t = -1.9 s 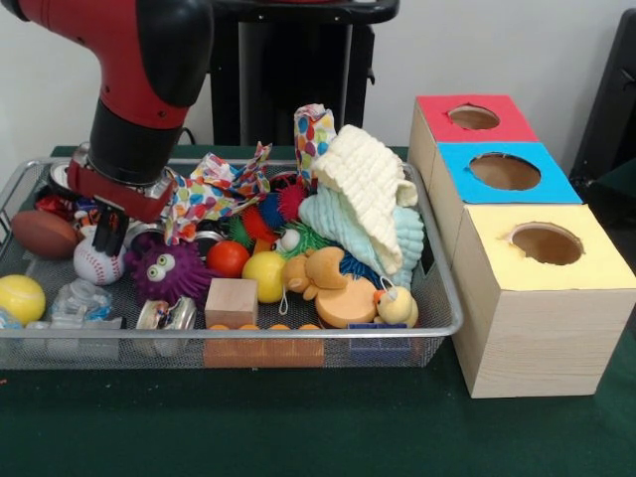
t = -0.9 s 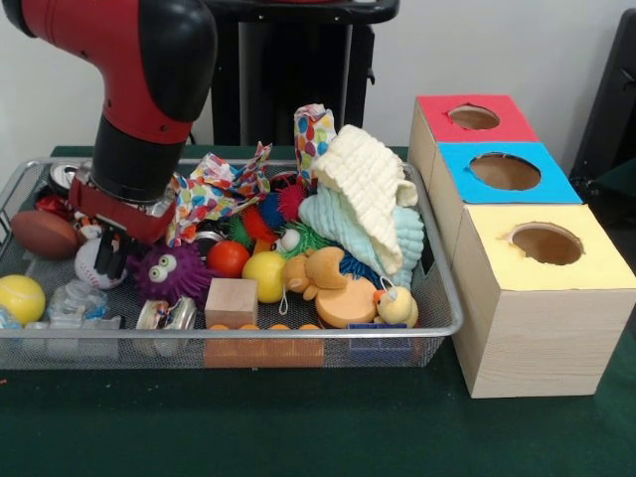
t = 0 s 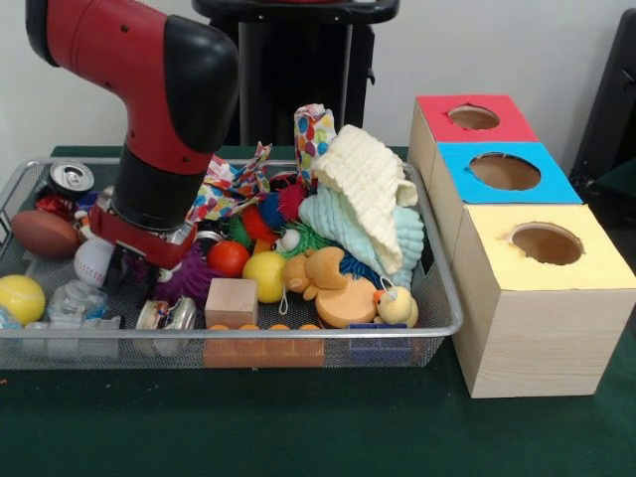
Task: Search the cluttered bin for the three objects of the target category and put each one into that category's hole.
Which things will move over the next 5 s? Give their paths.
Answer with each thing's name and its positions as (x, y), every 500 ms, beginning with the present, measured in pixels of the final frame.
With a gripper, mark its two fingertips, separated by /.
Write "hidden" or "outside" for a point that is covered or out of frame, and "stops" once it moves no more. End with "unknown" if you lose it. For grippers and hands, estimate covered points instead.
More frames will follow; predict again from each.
crushed clear plastic bottle: (78, 305) (72, 306) (66, 312) (66, 312) (67, 312) (67, 312) (72, 307) stops
purple spiky toy with eyes: (176, 273) (174, 273) (164, 272) stops
robot gripper: (107, 291)/(140, 306) (81, 283)/(125, 307) (59, 292)/(101, 317) (62, 291)/(94, 308) (63, 292)/(91, 305) (63, 292)/(90, 306) (71, 269)/(93, 282) (75, 226)/(89, 234) (52, 201)/(66, 209) (39, 209)/(53, 217) (64, 230)/(77, 237)

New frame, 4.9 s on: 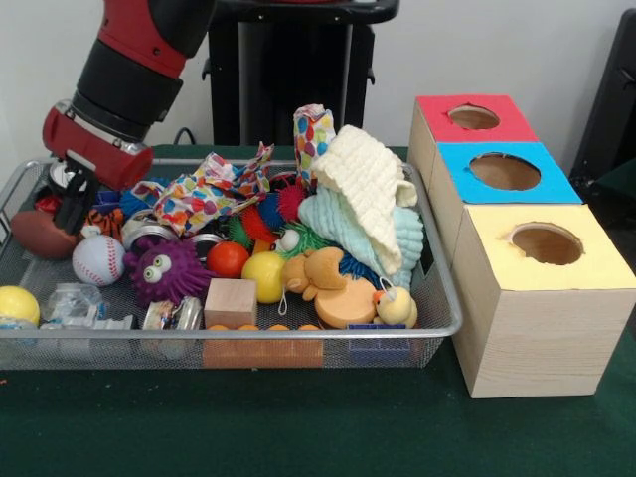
white baseball: (98, 260) (98, 260) (98, 260) (98, 260) (98, 260) (98, 260) (97, 260) (97, 261) (97, 262) (99, 262) (126, 257)
purple spiky toy with eyes: (167, 271) (167, 271) (167, 271) (167, 271) (167, 271) (167, 271) (165, 271) (165, 271) (165, 271) (166, 271) (181, 269)
crushed silver can: (149, 235) (149, 235) (149, 235) (149, 235) (149, 235) (149, 235) (148, 235) (146, 235) (146, 235) (148, 235) (162, 223)
robot gripper: (60, 226)/(73, 234) (84, 245)/(96, 252) (119, 264)/(132, 272) (145, 277)/(173, 293) (127, 276)/(173, 301) (59, 257)/(98, 282) (0, 238)/(33, 261) (12, 251)/(50, 273) (21, 260)/(60, 282) (25, 262)/(64, 282) (54, 259)/(94, 273)

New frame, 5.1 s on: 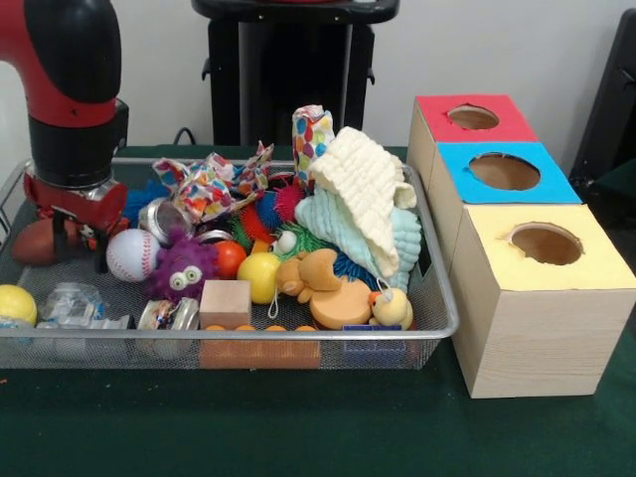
white baseball: (133, 255) (159, 243) (145, 259) (137, 266) (129, 273) (125, 282) stops
purple spiky toy with eyes: (185, 268) (198, 268) (195, 266) (193, 265) stops
crushed silver can: (165, 221) (164, 205) hidden hidden hidden (84, 254) stops
robot gripper: (62, 258)/(101, 271) (90, 261)/(131, 276) (105, 289)/(150, 301) (106, 299)/(153, 310) (99, 295)/(149, 305) (76, 268)/(128, 282) (43, 249)/(97, 268) (14, 246)/(69, 267) (3, 249)/(55, 271) (14, 260)/(64, 280) (35, 270)/(83, 288)

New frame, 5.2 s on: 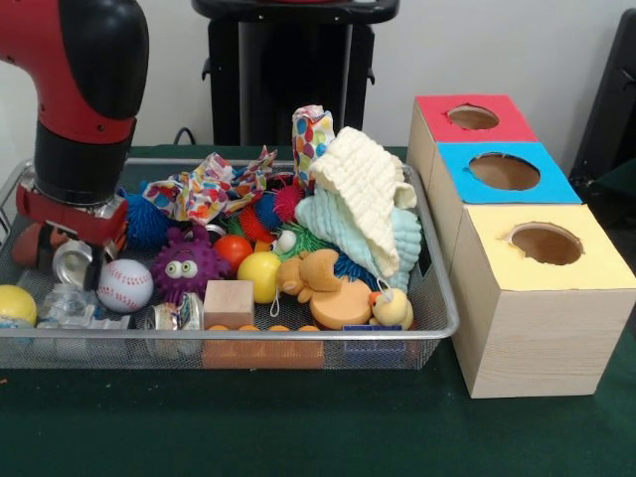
robot gripper: (44, 272)/(90, 289) (48, 275)/(94, 293) (41, 280)/(88, 298) (15, 266)/(66, 286) (17, 269)/(68, 289) (32, 281)/(82, 300) (47, 306)/(98, 323) (47, 318)/(97, 335) (43, 315)/(94, 334) (43, 312)/(93, 331) (33, 307)/(82, 323)

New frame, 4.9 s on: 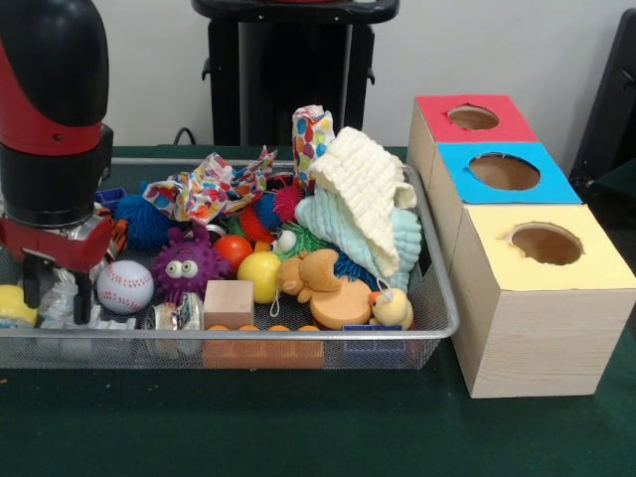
robot gripper: (32, 306)/(81, 323) (37, 309)/(85, 324) (38, 305)/(85, 320) (47, 288)/(95, 302) (58, 278)/(104, 293) (55, 278)/(100, 292) (49, 281)/(94, 295) (47, 287)/(92, 301) (48, 289)/(92, 302) (53, 290)/(88, 301) (59, 282)/(90, 292)

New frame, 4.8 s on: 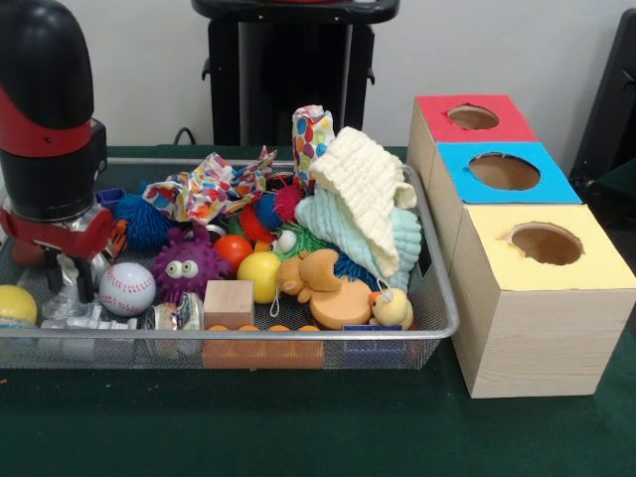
crushed clear plastic bottle: (71, 307) (81, 286) (78, 249) (89, 207) (134, 167) (186, 144) (220, 133) (236, 125) (243, 110) (247, 97) (256, 97)
white baseball: (127, 289) (137, 277) (98, 285) (71, 291) stops
robot gripper: (56, 291)/(86, 301) (63, 269)/(95, 279) (59, 226)/(93, 236) (69, 181)/(105, 190) (114, 141)/(148, 150) (167, 119)/(199, 128) (202, 111)/(233, 119) (216, 104)/(250, 111) (223, 88)/(258, 94) (227, 72)/(263, 80) (235, 71)/(273, 79)

